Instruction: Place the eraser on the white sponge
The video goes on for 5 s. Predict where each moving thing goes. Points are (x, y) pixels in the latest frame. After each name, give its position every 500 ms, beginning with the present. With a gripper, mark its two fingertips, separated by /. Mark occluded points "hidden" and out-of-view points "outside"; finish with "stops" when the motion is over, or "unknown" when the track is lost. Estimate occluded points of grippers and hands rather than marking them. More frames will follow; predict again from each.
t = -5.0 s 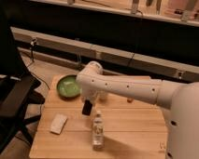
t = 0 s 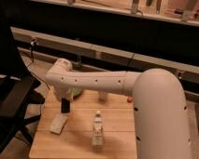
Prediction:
black rectangular eraser: (65, 105) (64, 105) (62, 105) (60, 105) (59, 105) (59, 105) (58, 106) (58, 110) (57, 115) (56, 121) (55, 125)
robot's right gripper: (67, 101)/(65, 101) (65, 101)/(63, 101) (63, 101)/(61, 101) (62, 101)/(60, 101) (61, 101)/(59, 101) (61, 100)/(59, 100) (61, 100)/(58, 100) (61, 105)/(58, 105) (59, 110)/(56, 110) (59, 117)/(53, 117) (65, 120)/(45, 121)

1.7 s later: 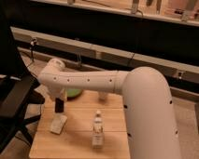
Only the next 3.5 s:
black rectangular eraser: (59, 105) (59, 105) (59, 105) (58, 107) (57, 112) (56, 117) (55, 123) (55, 125)
robot's right gripper: (61, 101)/(59, 101) (61, 101)/(59, 101) (61, 100)/(59, 100) (61, 102)/(58, 102) (60, 107)/(57, 107) (57, 114)/(55, 114) (61, 119)/(50, 119) (65, 120)/(45, 122)

